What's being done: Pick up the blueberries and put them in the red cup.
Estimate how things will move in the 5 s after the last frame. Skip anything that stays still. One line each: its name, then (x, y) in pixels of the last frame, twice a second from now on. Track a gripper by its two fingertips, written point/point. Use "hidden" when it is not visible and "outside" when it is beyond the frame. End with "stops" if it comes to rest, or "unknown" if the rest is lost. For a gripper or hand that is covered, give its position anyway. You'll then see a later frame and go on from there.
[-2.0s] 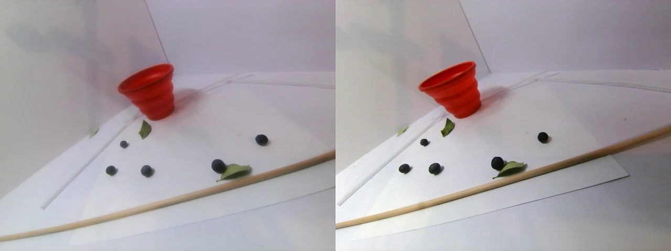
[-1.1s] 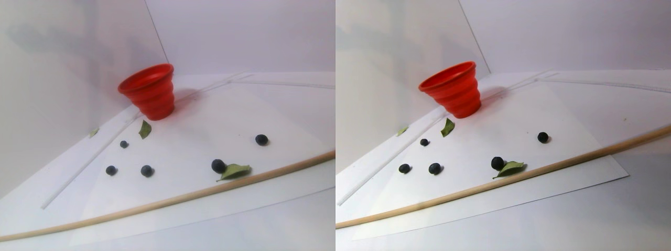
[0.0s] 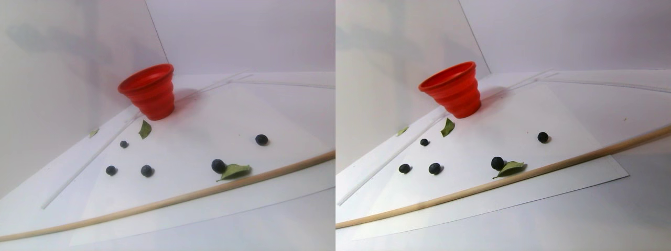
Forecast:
black gripper with pink fingertips: outside outside outside outside outside outside (237, 56)/(268, 49) (241, 72)/(274, 65) (246, 94)/(283, 88) (251, 109)/(288, 104) (252, 119)/(288, 116)

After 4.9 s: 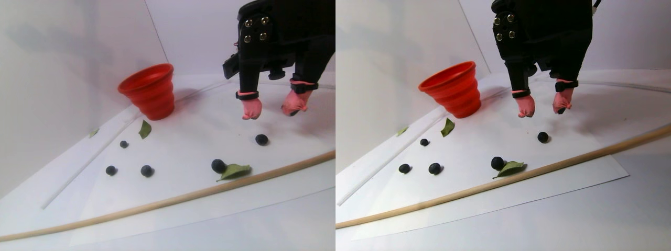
blueberry: (262, 139) (262, 139) (262, 139) (262, 139) (262, 139) (262, 139) (264, 139) (260, 132) (246, 116) (231, 95) (212, 77)
black gripper with pink fingertips: (253, 117)/(288, 114) (251, 127)/(287, 124) (243, 130)/(278, 128) (245, 135)/(278, 133) (246, 138)/(277, 136) (248, 142)/(276, 140) (252, 142)/(275, 141) (249, 135)/(271, 133) (236, 119)/(256, 117) (221, 99)/(240, 96) (203, 82)/(221, 77)

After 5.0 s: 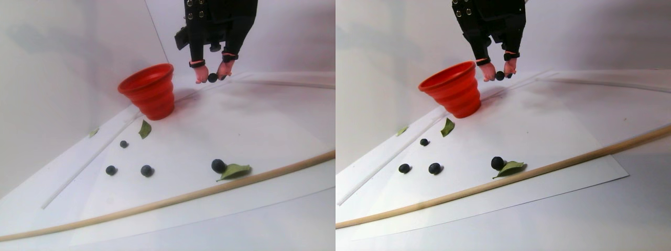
blueberry: (212, 77) (193, 67) (171, 62) (155, 55) (146, 55) hidden hidden hidden hidden hidden hidden
black gripper with pink fingertips: (203, 82)/(221, 77) (186, 70)/(201, 67) (165, 66)/(178, 63) (148, 59)/(161, 55) (137, 61)/(152, 56) (133, 66)/(153, 61) (138, 61)/(159, 57) (143, 57)/(166, 55) (153, 61)/(176, 56) (161, 74)/(185, 69) (172, 90)/(196, 83)

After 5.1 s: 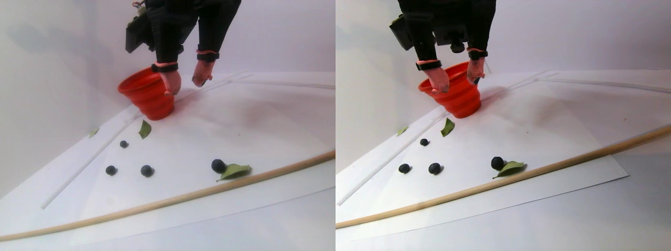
black gripper with pink fingertips: (174, 93)/(198, 86) (188, 113)/(214, 102) (192, 132)/(219, 119) (200, 137)/(226, 125) (204, 148)/(230, 136) (205, 161)/(231, 150) (203, 170)/(230, 158) (204, 176)/(229, 163) (206, 176)/(229, 164) (209, 176)/(229, 165) (207, 163)/(227, 154)

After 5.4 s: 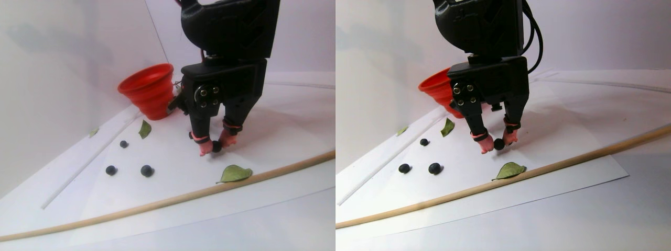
blueberry: (216, 146) (212, 128) (207, 113) (199, 99) (188, 87) (176, 78) (164, 70) (153, 65) (148, 64) hidden hidden
black gripper with pink fingertips: (207, 154)/(225, 145) (203, 135)/(221, 128) (198, 119)/(216, 113) (189, 104)/(208, 99) (179, 91)/(196, 86) (168, 83)/(184, 78) (157, 74)/(172, 70) (145, 66)/(161, 63) (137, 64)/(154, 60) (129, 67)/(148, 63) (109, 65)/(131, 61)

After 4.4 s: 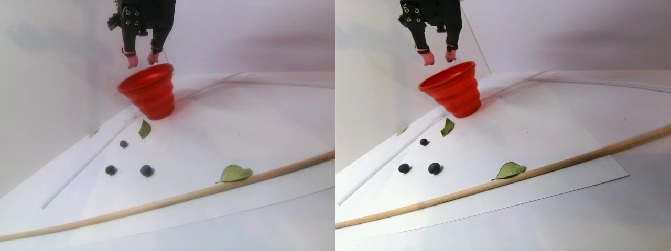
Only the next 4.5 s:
black gripper with pink fingertips: (133, 67)/(152, 63) (113, 66)/(134, 62) (93, 61)/(116, 59) (77, 84)/(103, 80) (61, 108)/(90, 101) (70, 130)/(96, 120) (86, 141)/(108, 131) (95, 146)/(116, 136) (103, 149)/(122, 139) (108, 151)/(126, 140)

